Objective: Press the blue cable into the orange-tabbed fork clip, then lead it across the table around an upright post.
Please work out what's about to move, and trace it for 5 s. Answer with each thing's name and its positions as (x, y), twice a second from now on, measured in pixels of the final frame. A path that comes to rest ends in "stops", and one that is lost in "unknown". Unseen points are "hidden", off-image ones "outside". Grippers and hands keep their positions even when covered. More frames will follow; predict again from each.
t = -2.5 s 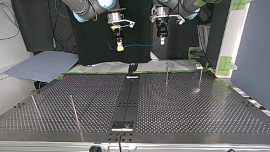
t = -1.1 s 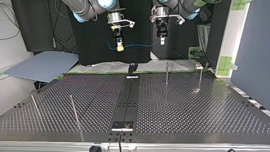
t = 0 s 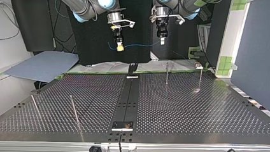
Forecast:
thin blue cable: (151, 45) (151, 45) (151, 45) (151, 45) (151, 45) (153, 43) (154, 41) (156, 43) (157, 46) (158, 48) (158, 53)
robot's left gripper: (163, 44) (163, 44) (163, 44) (163, 44) (163, 43) (163, 43) (163, 43) (162, 43) (165, 42) (168, 50) (172, 57)
robot's right gripper: (121, 48) (121, 48) (121, 48) (121, 48) (121, 48) (121, 48) (131, 38) (133, 36) (129, 44) (134, 50) (135, 53)

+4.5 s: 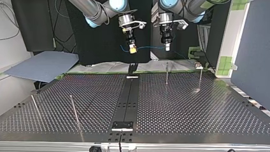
thin blue cable: (158, 48) (158, 53) (158, 56) (158, 58) (156, 57) (155, 59) (155, 63) stops
robot's left gripper: (168, 50) (172, 57) (175, 61) (174, 55) (171, 52) (171, 52) (171, 56) (173, 60) (175, 63) (176, 64) (176, 68)
robot's right gripper: (134, 50) (135, 53) (132, 53) (132, 56) (130, 61) (129, 62) (129, 62) (129, 62) (129, 62) (125, 62) (124, 62)

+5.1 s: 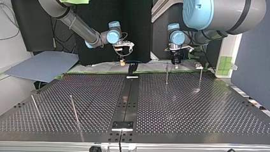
thin blue cable: (154, 63) (153, 63) (152, 63) (152, 66) (152, 68) (152, 69) (152, 70) stops
robot's left gripper: (177, 68) (176, 68) (176, 69) (178, 75) (182, 76) (180, 74) (175, 68) (174, 65) (172, 60) (171, 62) (169, 58)
robot's right gripper: (123, 63) (122, 63) (120, 64) (118, 69) (114, 74) stops

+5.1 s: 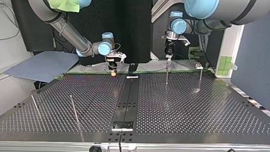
robot's left gripper: (168, 59) (168, 60) (168, 59) (169, 60) (160, 61) (155, 65) (158, 68) (158, 72) (159, 74) (159, 76) (159, 77)

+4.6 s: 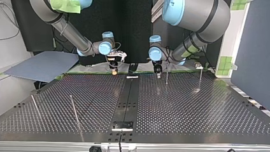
thin blue cable: (151, 71) (151, 72) (151, 72) (150, 72) (148, 73) (146, 74) (146, 77) (146, 85) (144, 94) (136, 102) (126, 109)
robot's left gripper: (159, 76) (159, 77) (161, 77) (161, 76) (159, 76) (150, 77) (149, 79) (151, 86) (152, 96) (149, 105) (140, 111)
robot's right gripper: (115, 71) (115, 71) (115, 71) (116, 71) (114, 72) (113, 76) (113, 81) (109, 88) (102, 98) (85, 106) (66, 110)

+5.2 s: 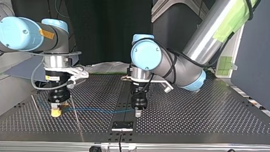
thin blue cable: (122, 111) (117, 109) (111, 107) (105, 105) (99, 107) (98, 109) (100, 108) (103, 106) (105, 104) (106, 102) (108, 101)
robot's left gripper: (138, 116) (126, 119) (112, 114) (101, 111) (92, 115) (89, 119) (92, 114) (94, 115) (100, 109) (101, 108) (105, 107)
robot's right gripper: (59, 110) (42, 111) (38, 111) (36, 110) (30, 110) (28, 109) (33, 110) (38, 108) (51, 99) (62, 90) (70, 78)

